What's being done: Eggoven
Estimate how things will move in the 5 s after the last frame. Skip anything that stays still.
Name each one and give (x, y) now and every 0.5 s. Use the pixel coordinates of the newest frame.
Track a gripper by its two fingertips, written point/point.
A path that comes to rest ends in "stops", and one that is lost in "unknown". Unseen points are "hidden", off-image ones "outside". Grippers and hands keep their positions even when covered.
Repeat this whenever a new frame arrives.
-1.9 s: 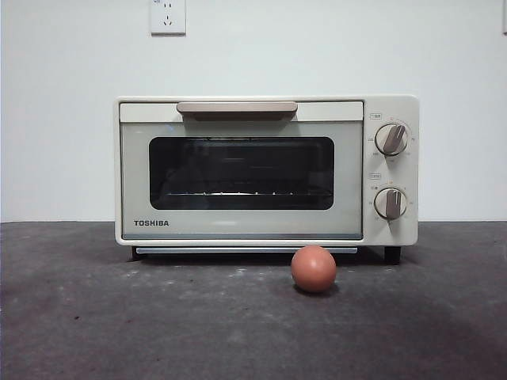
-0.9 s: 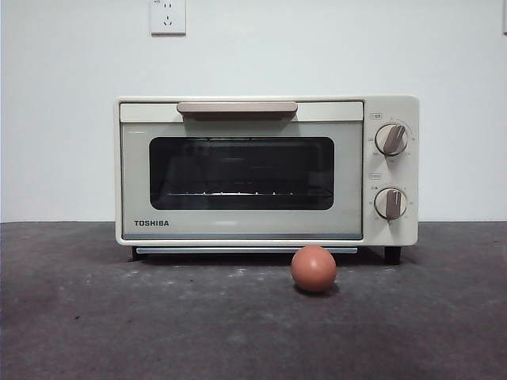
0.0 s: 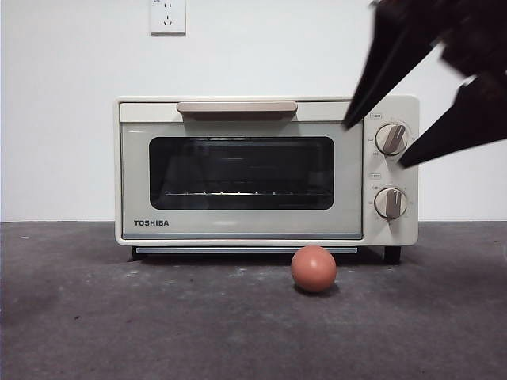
brown egg: (314, 269) (314, 269) (315, 269) (317, 269) (321, 234) (348, 122) (395, 12) (422, 0) (426, 0) (423, 0) (407, 19)
toaster oven door with handle: (242, 170) (242, 170) (242, 170) (242, 170) (242, 170) (242, 170) (242, 170) (242, 170) (242, 170) (239, 173) (234, 227)
left gripper: outside outside outside outside outside (61, 16)/(63, 11) (178, 47)/(181, 41) (213, 91)/(217, 86) (226, 104)/(230, 99) (258, 121)/(263, 116) (253, 92)/(259, 86)
right gripper: (345, 127)/(400, 164) (289, 218)/(348, 231) (283, 261)/(336, 264) (289, 277)/(337, 276) (292, 242)/(341, 238) (316, 126)/(372, 127) (360, 13)/(422, 23) outside outside outside (362, 34)/(423, 38)

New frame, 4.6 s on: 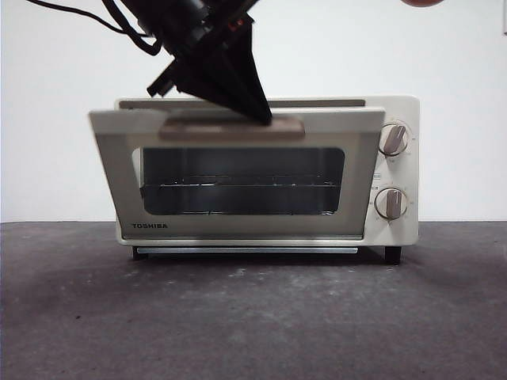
brown egg: (422, 0) (402, 25) (329, 121) (302, 164) (301, 184) (305, 185) (315, 186) (327, 186) stops
toaster oven door with handle: (238, 173) (233, 243) (231, 261) (231, 262) (233, 263) (233, 263) (232, 263) (231, 262) stops
left gripper: (266, 125)/(271, 120) (249, 82)/(256, 76) outside outside outside outside outside outside outside (59, 219)/(64, 213) (80, 280)/(86, 274)
right gripper: outside (362, 34)/(423, 38) (301, 124)/(350, 125) (279, 165)/(321, 167) (277, 187)/(320, 185) (277, 190)/(324, 188) (283, 180)/(330, 179) (294, 147)/(336, 153) (333, 80)/(376, 89) (396, 0)/(440, 11) outside

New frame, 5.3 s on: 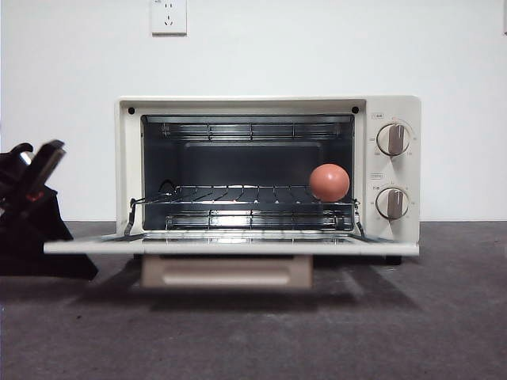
brown egg: (329, 183) (321, 168) (318, 178) stops
toaster oven door with handle: (233, 253) (239, 172) stops
left gripper: (92, 279)/(97, 272) (127, 181)/(129, 174) (129, 128)/(130, 122) (108, 74)/(109, 68) (48, 43)/(52, 36) (12, 15)/(16, 7) (12, 16)/(16, 8) (12, 15)/(16, 7) outside outside outside
right gripper: outside outside outside outside (423, 14)/(427, 21) (401, 38)/(406, 47) (400, 33)/(406, 44) stops

